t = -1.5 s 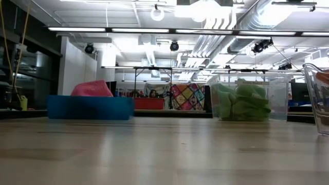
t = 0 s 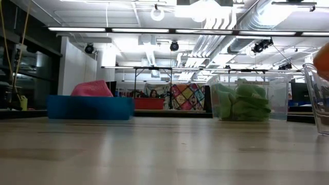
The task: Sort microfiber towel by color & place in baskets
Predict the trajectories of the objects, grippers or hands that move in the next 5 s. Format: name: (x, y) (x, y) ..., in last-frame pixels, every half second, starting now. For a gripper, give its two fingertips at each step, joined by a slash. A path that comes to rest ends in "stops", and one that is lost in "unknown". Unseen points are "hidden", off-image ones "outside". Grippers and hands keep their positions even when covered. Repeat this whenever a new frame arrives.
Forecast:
orange microfiber towel: (325, 62) (325, 63) (325, 65) (325, 67) (316, 61) (312, 64) (312, 65) (315, 64) (320, 63) (317, 60) (320, 69)
robot's right gripper: outside outside outside outside outside outside (275, 41)/(264, 55) (266, 95)/(261, 98) (293, 80)/(293, 80) (327, 29)/(327, 30) outside

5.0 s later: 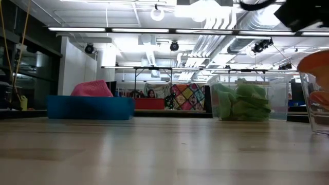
orange microfiber towel: (320, 69) (321, 77) (322, 85) (322, 85) (322, 85) (322, 88) stops
robot's left gripper: outside outside outside outside outside outside outside outside outside (89, 10)/(89, 10) (83, 19)/(83, 19)
robot's right gripper: outside outside outside outside outside outside outside outside (238, 11)/(238, 11) (210, 9)/(210, 9) (230, 10)/(230, 10)

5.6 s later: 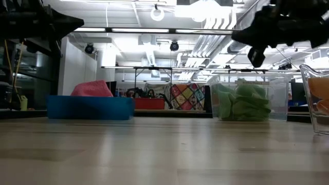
robot's right gripper: (231, 37)/(231, 37) (258, 24)/(258, 24) (252, 51)/(252, 51) (257, 52)/(257, 52) (258, 46)/(258, 46) stops

